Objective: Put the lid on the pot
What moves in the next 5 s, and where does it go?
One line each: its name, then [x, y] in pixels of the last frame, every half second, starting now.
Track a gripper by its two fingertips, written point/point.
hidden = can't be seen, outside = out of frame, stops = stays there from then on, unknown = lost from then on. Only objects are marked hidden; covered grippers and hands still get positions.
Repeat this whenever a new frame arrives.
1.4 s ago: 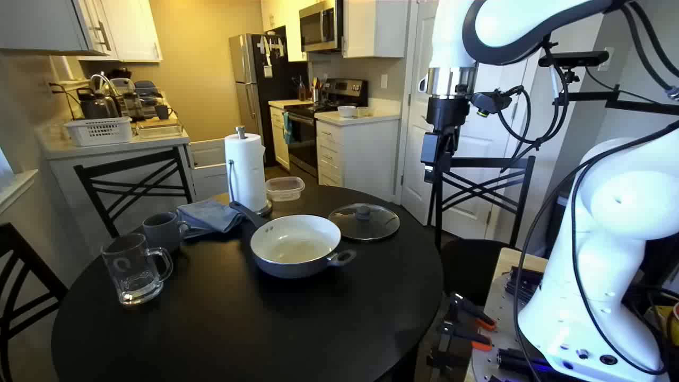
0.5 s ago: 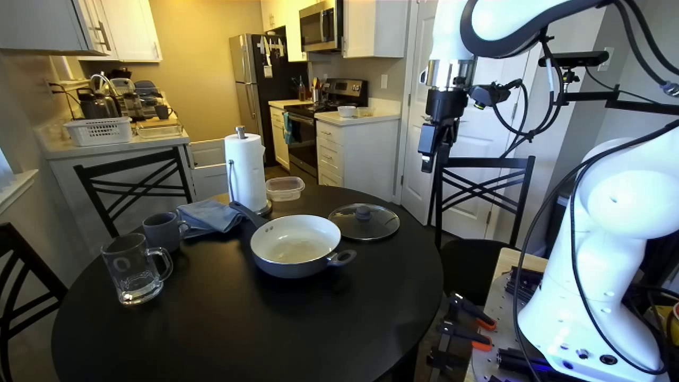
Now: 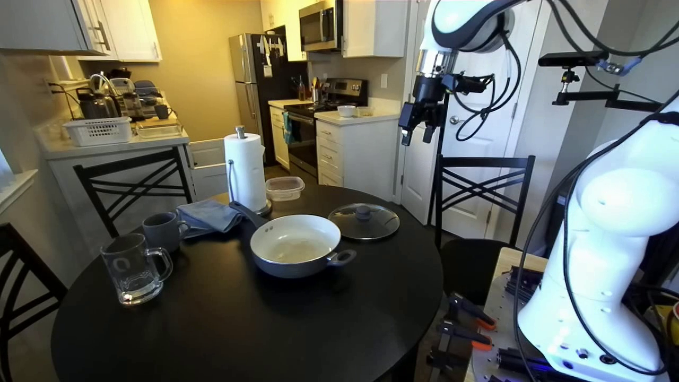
gripper: [426, 143]/[407, 146] [411, 176]/[392, 183] [415, 191]/[396, 201] [414, 191]/[396, 200] [403, 192]/[384, 199] [388, 199]/[369, 206] [388, 205]/[369, 212] [382, 209]/[364, 215] [376, 201]/[358, 207] [372, 203]/[353, 209] [373, 208]/[355, 214]

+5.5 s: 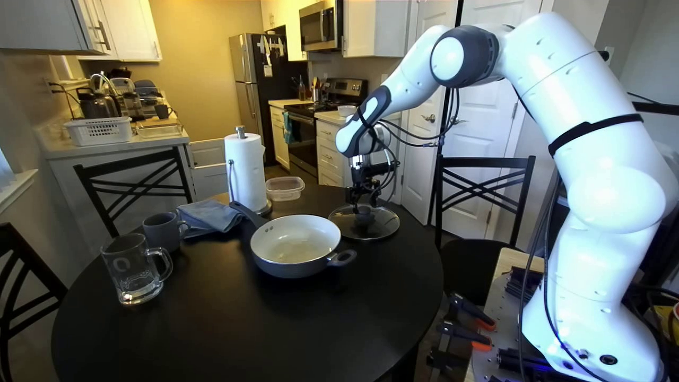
glass lid with gray knob: [364, 221] [365, 222] [365, 222] [365, 222] [364, 222] [364, 222] [364, 222] [364, 222] [365, 220] [364, 207] [363, 197]
gripper: [374, 208]/[357, 213] [370, 211]/[358, 214] [370, 211]/[359, 214] [375, 209]/[357, 214] [374, 211]/[360, 216] [373, 212]/[362, 216] [375, 209]/[358, 214] [372, 210]/[360, 214] [372, 210]/[361, 213] [371, 196]/[360, 201] [370, 184]/[359, 190]

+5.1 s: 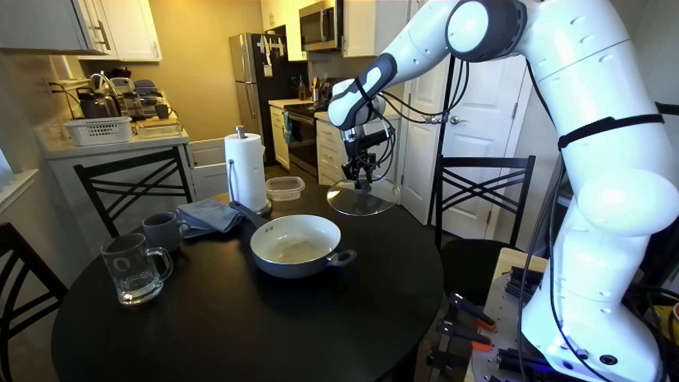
glass lid with gray knob: [363, 195] [352, 195] [340, 200] [325, 214] [309, 228] [304, 226] [301, 230] stops
gripper: [370, 183]/[359, 188] [359, 176]/[350, 184] [345, 183]/[337, 192] [328, 201]/[322, 210] [313, 210]/[308, 219] [308, 206]/[304, 215] [306, 212]/[303, 220] [299, 218]/[296, 225] [297, 217]/[294, 224] [301, 214]/[297, 221] [302, 213]/[299, 221]

